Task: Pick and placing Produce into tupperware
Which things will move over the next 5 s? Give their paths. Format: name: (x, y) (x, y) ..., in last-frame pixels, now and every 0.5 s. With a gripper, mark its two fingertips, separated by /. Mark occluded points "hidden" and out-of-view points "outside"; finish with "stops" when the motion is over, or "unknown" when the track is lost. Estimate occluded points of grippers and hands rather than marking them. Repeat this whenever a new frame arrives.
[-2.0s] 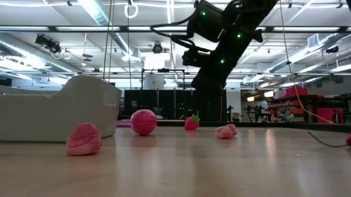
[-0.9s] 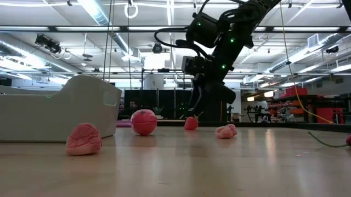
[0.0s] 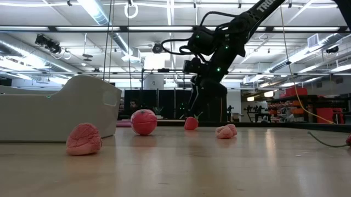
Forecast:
red toy strawberry: (191, 123) (205, 123) (208, 123) (210, 124) (210, 124) (202, 120) (165, 97) (117, 48) (73, 58) hidden hidden
robot's right gripper: (190, 113)/(187, 109) (189, 130)/(187, 124) (197, 128)/(196, 122) (204, 128)/(205, 123) (209, 130)/(210, 125) (206, 130)/(207, 126) (153, 99)/(155, 98) (112, 36)/(118, 44) (57, 67)/(69, 73) (69, 94)/(79, 94) (103, 52)/(111, 56)

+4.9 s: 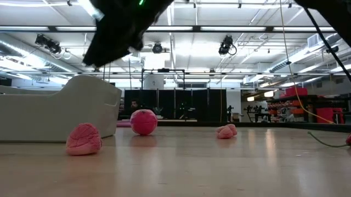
round pink plush fruit: (144, 122) (144, 122) (144, 122) (144, 122) (144, 122) (144, 122) (143, 122) (141, 121) (143, 121) (144, 95) (132, 28)
robot's right gripper: (86, 63)/(95, 66) (164, 50)/(169, 53) (163, 111)/(172, 109) (143, 98)/(158, 103) (142, 102)/(159, 106) (136, 103)/(154, 107) (132, 126)/(151, 126) (130, 129)/(148, 127) (132, 129)/(146, 126) (145, 102)/(158, 99) (116, 28)/(131, 40)

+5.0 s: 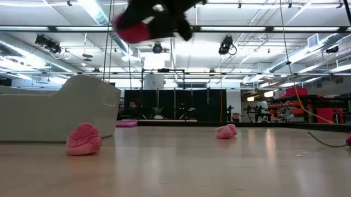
red cherry with green stem: (347, 141) (347, 141) (347, 141) (347, 141) (347, 141) (347, 141) (347, 141) (347, 141) (347, 141) (344, 138) (304, 118)
robot's right gripper: (116, 28)/(131, 40) (76, 59)/(94, 71) (77, 71)/(98, 83) (139, 46)/(148, 58) (219, 42)/(221, 50) (300, 109)/(297, 105) (322, 130)/(314, 124) (311, 129)/(306, 124) (310, 151)/(308, 145) (294, 136)/(294, 136) (274, 131)/(274, 131)

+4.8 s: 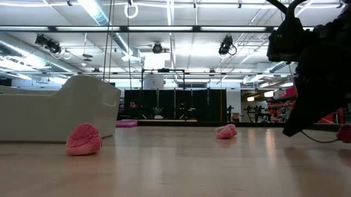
red cherry with green stem: (339, 135) (251, 93) (177, 78) (113, 80) (61, 82) hidden hidden hidden hidden hidden hidden
robot's right gripper: (287, 135)/(287, 135) (225, 109)/(225, 109) (146, 6)/(146, 6) (60, 2)/(60, 2) (39, 68)/(39, 68) (50, 69)/(58, 72) (153, 28)/(156, 33) (241, 96)/(239, 97) (223, 111)/(223, 110) (220, 125)/(220, 122) (223, 141)/(224, 135)

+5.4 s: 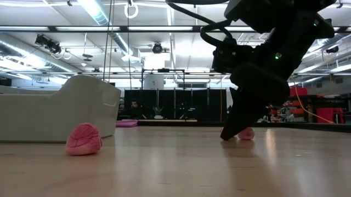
pale pink produce piece: (246, 134) (247, 134) (240, 128) (199, 81) (107, 39) (51, 73) hidden hidden hidden hidden hidden
wrinkled pink conical produce piece: (84, 140) (84, 140) (84, 140) (84, 140) (84, 140) (84, 140) (84, 140) (84, 140) (84, 140) (87, 139) (91, 139)
robot's left gripper: outside outside outside outside outside outside outside (85, 5)/(85, 4) (68, 90)/(52, 90) (88, 113)/(63, 118) (98, 133)/(81, 141)
robot's right gripper: (226, 142)/(228, 137) (239, 145)/(240, 139) (248, 143)/(249, 139) (184, 86)/(186, 88) (91, 13)/(95, 20) (42, 80)/(52, 80) (94, 50)/(106, 54) (246, 43)/(246, 45) (279, 40)/(282, 44) (277, 37)/(279, 42) (277, 36)/(279, 41)

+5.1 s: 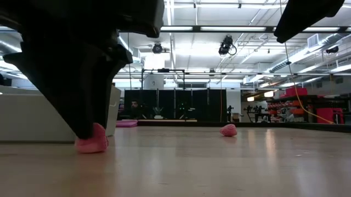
wrinkled pink oval produce piece: (229, 130) (229, 130) (229, 130) (229, 130) (229, 130) (229, 130) (229, 130) (229, 130) (227, 127) (221, 120) (163, 42)
wrinkled pink conical produce piece: (92, 138) (119, 98) (85, 71) (55, 67) hidden hidden hidden hidden hidden hidden hidden
robot's left gripper: (99, 132)/(85, 139) (116, 113)/(115, 114) (94, 45)/(93, 45) (48, 84)/(48, 85) (35, 60)/(32, 61) (28, 63)/(20, 70) (37, 64)/(29, 70) (42, 63)/(34, 70) (42, 63)/(34, 70) (42, 63)/(34, 70) (85, 15)/(80, 13)
robot's right gripper: (277, 36)/(279, 41) (277, 36)/(279, 42) (276, 36)/(278, 41) (274, 34)/(276, 40) (274, 34)/(276, 40) (271, 36)/(270, 40) (241, 103)/(242, 103) (231, 122)/(234, 123) (227, 133)/(230, 133) (227, 134)/(229, 133) (158, 44)/(160, 49)

